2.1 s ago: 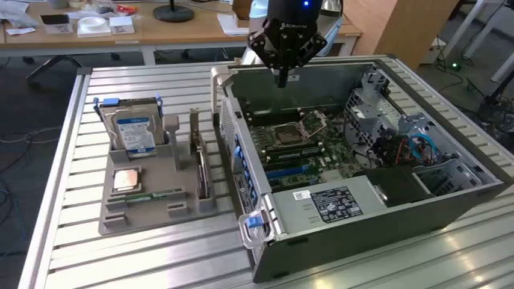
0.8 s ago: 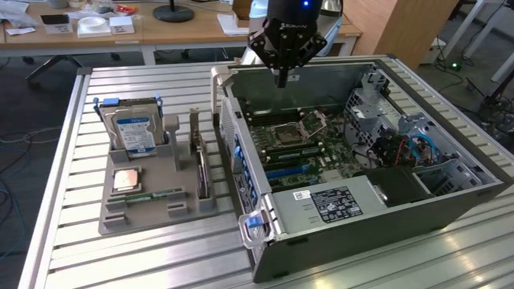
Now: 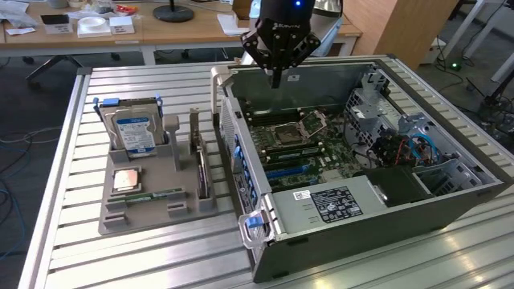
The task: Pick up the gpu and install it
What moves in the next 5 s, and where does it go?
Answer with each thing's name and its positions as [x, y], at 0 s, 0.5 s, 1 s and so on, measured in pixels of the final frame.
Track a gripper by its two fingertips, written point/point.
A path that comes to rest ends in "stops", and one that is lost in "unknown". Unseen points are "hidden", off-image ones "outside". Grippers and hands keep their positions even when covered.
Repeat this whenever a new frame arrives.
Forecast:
gripper: [273, 86]/[273, 86] [267, 87]/[267, 87] [260, 88]/[259, 88] [251, 88]/[251, 88] [242, 89]/[242, 89] [232, 90]/[232, 90] [222, 91]/[222, 91] [213, 92]/[212, 92] [205, 93]/[204, 93] [203, 93]/[203, 93] [201, 93]/[200, 93]

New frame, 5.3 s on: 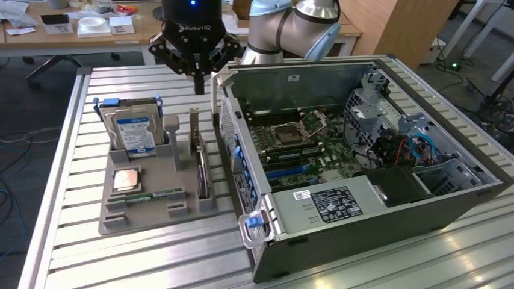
gripper: [201, 93]/[200, 93] [201, 96]/[200, 96] [201, 101]/[200, 101] [200, 103]/[199, 103] [196, 104]/[195, 104] stops

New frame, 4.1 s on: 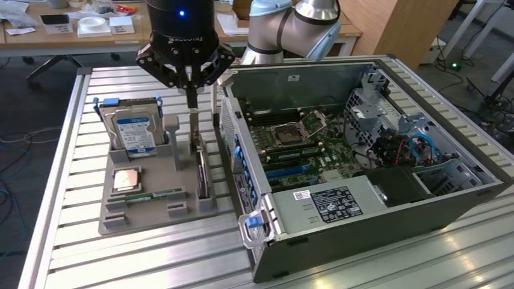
gripper: [194, 106]/[193, 106] [194, 106]/[193, 106] [194, 106]/[193, 106] [199, 106]/[188, 107] [204, 105]/[183, 107] [204, 105]/[183, 107] [204, 105]/[183, 107] [204, 105]/[183, 107] [204, 109]/[183, 110] [204, 113]/[184, 115] [204, 116]/[184, 118]

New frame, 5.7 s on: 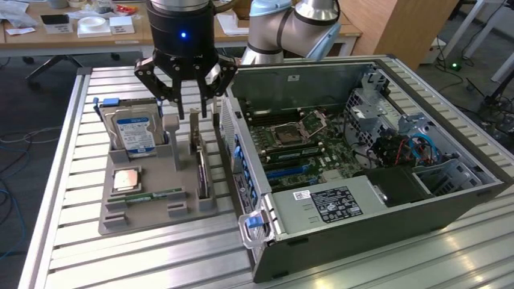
gripper: [204, 116]/[184, 118] [204, 119]/[184, 121] [204, 120]/[185, 122] [204, 120]/[185, 122] [204, 120]/[185, 122] [204, 122]/[185, 124] [205, 126]/[185, 128] [205, 130]/[186, 132] [205, 134]/[186, 135] [205, 137]/[187, 139] [205, 141]/[187, 142]

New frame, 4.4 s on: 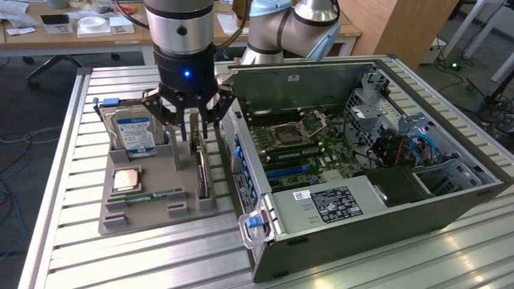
gripper: [205, 137]/[187, 138] [205, 140]/[187, 142] [206, 143]/[188, 145] [206, 146]/[188, 147] [206, 147]/[188, 149] [206, 150]/[189, 152] [206, 151]/[189, 153] [207, 151]/[190, 153] [207, 152]/[190, 154] [208, 154]/[191, 156] [209, 156]/[192, 158]

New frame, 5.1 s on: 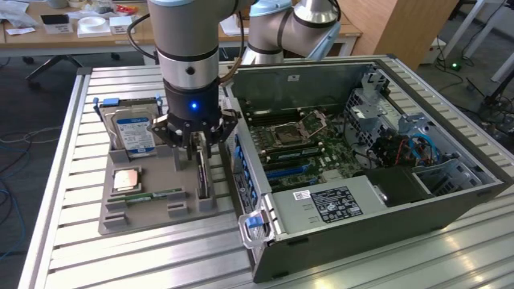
gripper: [209, 156]/[192, 158] [209, 157]/[192, 159] [210, 160]/[193, 162] [210, 163]/[193, 165] stops

